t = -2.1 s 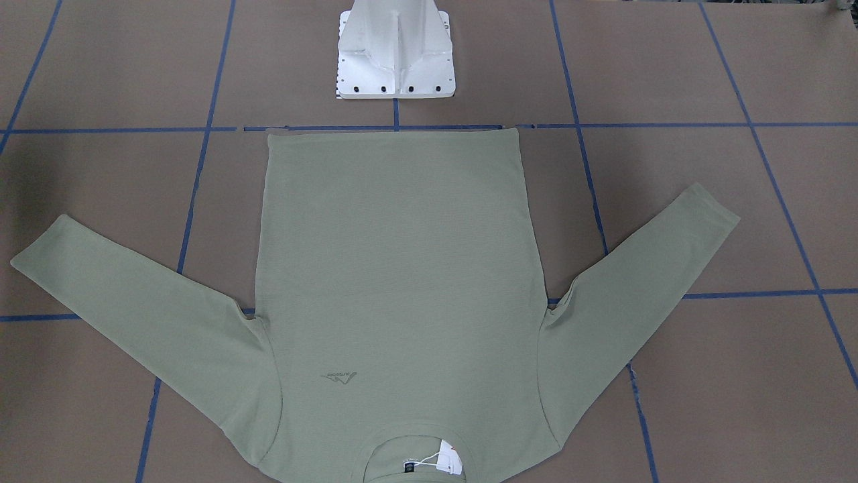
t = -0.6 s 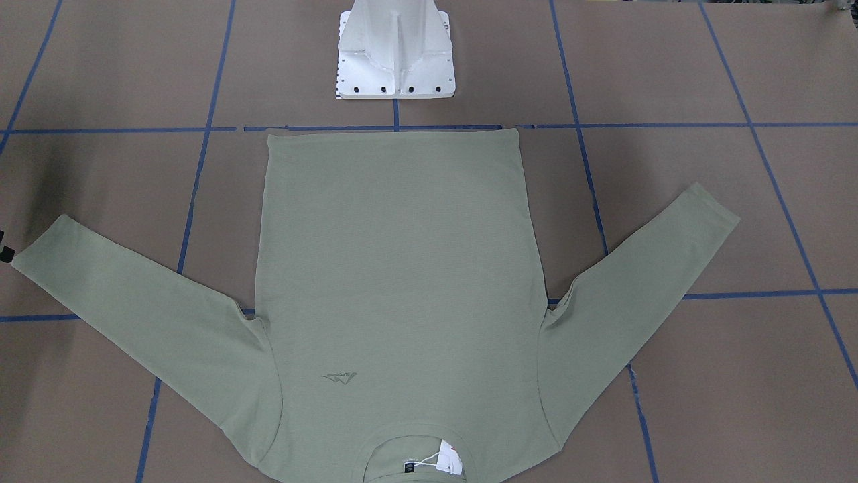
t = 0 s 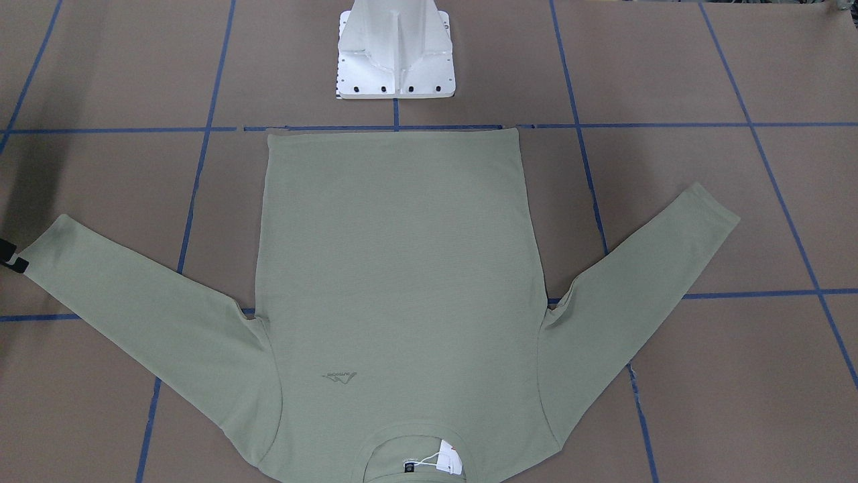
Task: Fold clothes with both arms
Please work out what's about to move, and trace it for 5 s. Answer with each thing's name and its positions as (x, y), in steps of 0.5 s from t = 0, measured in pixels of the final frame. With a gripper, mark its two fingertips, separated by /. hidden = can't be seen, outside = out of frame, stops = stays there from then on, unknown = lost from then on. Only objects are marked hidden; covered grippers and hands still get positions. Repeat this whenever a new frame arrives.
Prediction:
green long-sleeve shirt: (395, 319) (395, 319) (395, 319) (395, 319) (398, 320) (405, 320) (411, 321) (421, 319) (430, 318) stops
robot's left gripper: outside outside outside outside outside outside outside outside outside outside (853, 232)/(802, 214)
robot's right gripper: (25, 269)/outside (31, 266)/outside (31, 264)/(3, 263) (34, 264)/(8, 262) (27, 263)/(22, 263) (47, 254)/(46, 254) (192, 262)/(191, 263) (405, 286)/(403, 286) (520, 272)/(519, 272) (536, 265)/(533, 264) (570, 261)/(536, 259)

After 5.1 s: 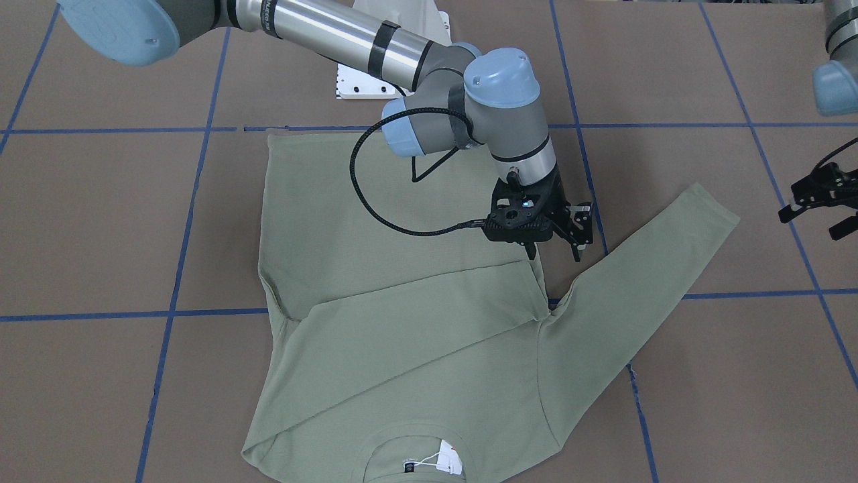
robot's left gripper: (832, 235)/(784, 219) (776, 236)/(736, 229) (772, 238)/(737, 233) (760, 234)/(728, 229) (755, 222)/(727, 215) (750, 222)/(724, 215) (746, 223)/(722, 216) (740, 222)/(719, 216) (719, 213)/(718, 212) (675, 194)/(674, 194) (596, 215)/(596, 215)
robot's right gripper: (576, 260)/(534, 259) (524, 262)/(470, 260) (480, 259)/(429, 255) (471, 255)/(420, 252) (469, 255)/(418, 252) (465, 257)/(415, 253) (456, 259)/(407, 255) (451, 259)/(403, 255) (450, 258)/(402, 254) (422, 248)/(375, 246) (333, 275)/(287, 271)

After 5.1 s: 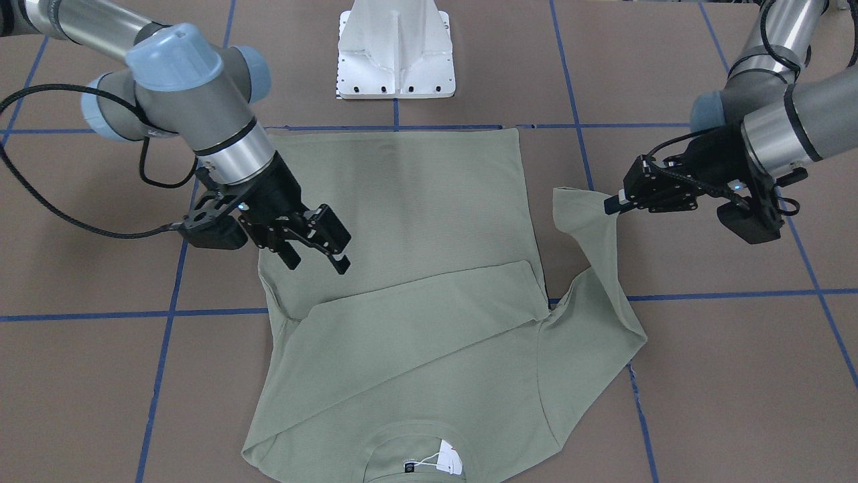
robot's left gripper: (580, 222)/(579, 221) (446, 310)/(445, 310) (328, 315)/(327, 314) (292, 304)/(292, 304) (273, 296)/(263, 294) (319, 311)/(272, 306) (452, 302)/(414, 293) (541, 273)/(506, 260) (557, 267)/(523, 253) stops
robot's right gripper: (311, 281)/(266, 276) (218, 306)/(171, 300) (175, 311)/(128, 304) (139, 312)/(91, 307) (135, 311)/(87, 307) (148, 311)/(102, 305) (238, 269)/(198, 258) (309, 189)/(277, 177) (322, 152)/(291, 138) (296, 147)/(266, 132) (287, 146)/(260, 131)

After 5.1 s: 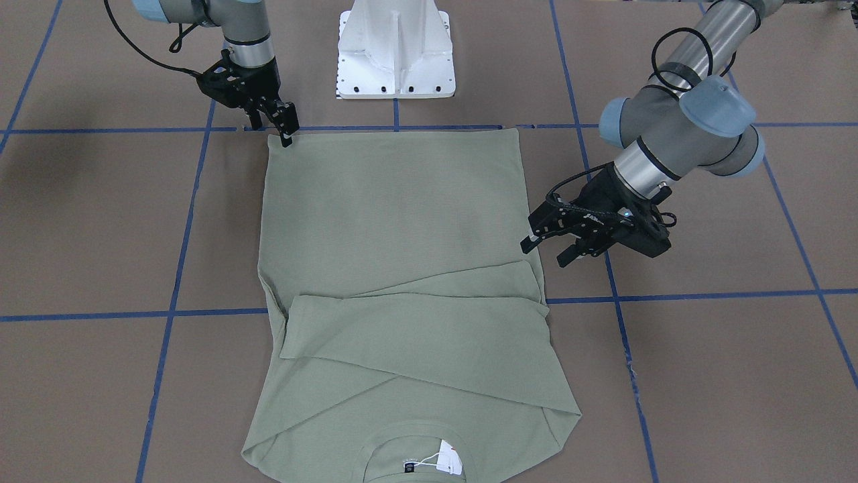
robot's left gripper: (557, 265)/(523, 252) (557, 265)/(523, 252) (558, 266)/(524, 253) (556, 265)/(522, 256) (556, 227)/(525, 225) (528, 168)/(499, 171) (522, 143)/(495, 149) (524, 135)/(497, 142) (519, 135)/(501, 140) (510, 133)/(509, 133) (501, 107)/(501, 107)
robot's right gripper: (287, 146)/(260, 130) (284, 145)/(261, 132) (274, 141)/(270, 139) (274, 135)/(274, 134) (270, 125)/(270, 124) (269, 124)/(269, 124) (270, 124)/(269, 124) (270, 124)/(270, 124) (271, 123)/(271, 123) (271, 123)/(271, 123) (263, 102)/(263, 102)

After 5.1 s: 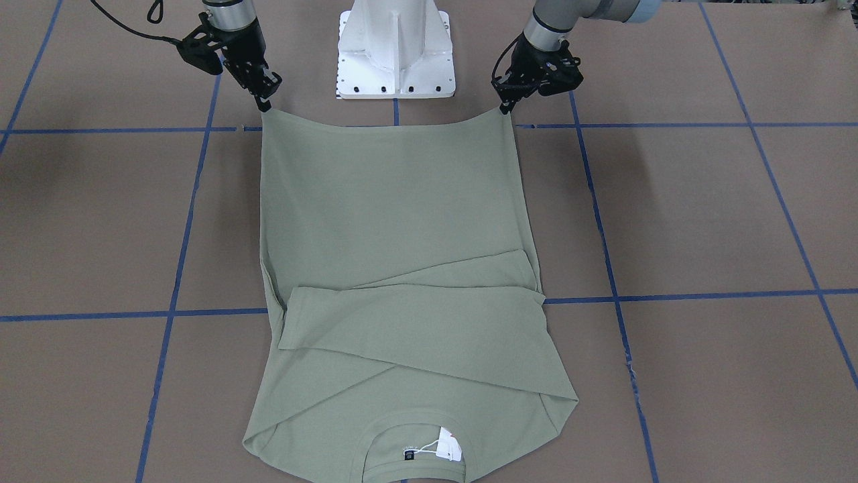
green long-sleeve shirt: (402, 306) (396, 275) (397, 289) (399, 308) (399, 322) (399, 329) stops
robot's left gripper: (500, 103)/(499, 103) (493, 76)/(492, 77) (497, 110)/(496, 110) (521, 219)/(519, 219) (554, 300)/(553, 301) (561, 345)/(559, 345) (569, 359)/(568, 359) (572, 361)/(571, 362) (579, 359)/(565, 362) stops
robot's right gripper: (262, 97)/(261, 97) (255, 83)/(255, 82) (248, 127)/(248, 127) (242, 230)/(241, 230) (215, 336)/(214, 336) (226, 388)/(225, 388) (237, 401)/(237, 401) (240, 403)/(239, 403) (260, 398)/(237, 386) (253, 305)/(227, 291) (251, 262)/(230, 245)

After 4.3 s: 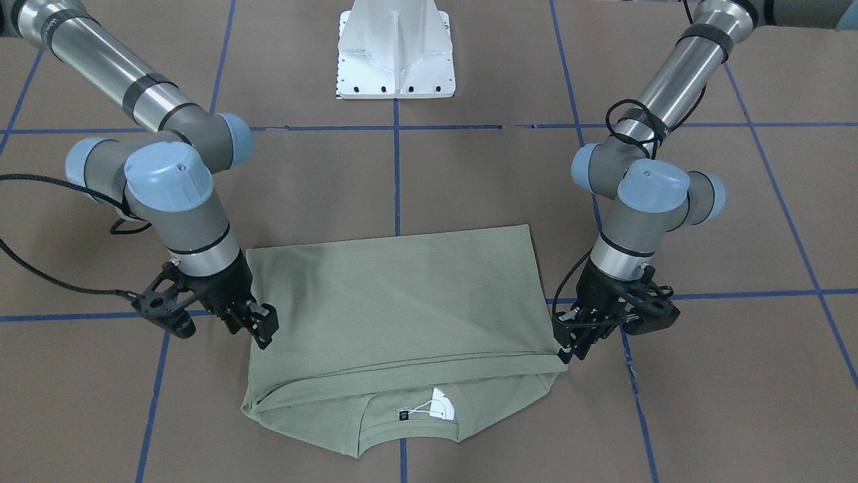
green long-sleeve shirt: (399, 333) (399, 333) (399, 333) (399, 333) (399, 333) (399, 333) (393, 322) (364, 273) (341, 231) (334, 207) (334, 205)
robot's left gripper: (577, 358)/(563, 362) (575, 358)/(560, 361) (576, 358)/(562, 361) (580, 357)/(565, 360) (585, 355)/(570, 358) (587, 354)/(573, 357) (583, 349)/(569, 352) (560, 295)/(546, 295) (536, 243)/(522, 242) (516, 215)/(501, 213) (516, 212)/(501, 209)
robot's right gripper: (265, 352)/(240, 339) (244, 275)/(220, 259) (258, 257)/(237, 241) (259, 258)/(242, 244) (261, 258)/(246, 247) (251, 256)/(251, 256) (248, 250)/(248, 250) (254, 156)/(254, 156) (279, 72)/(278, 71) (288, 58)/(271, 51) (278, 112)/(251, 97)

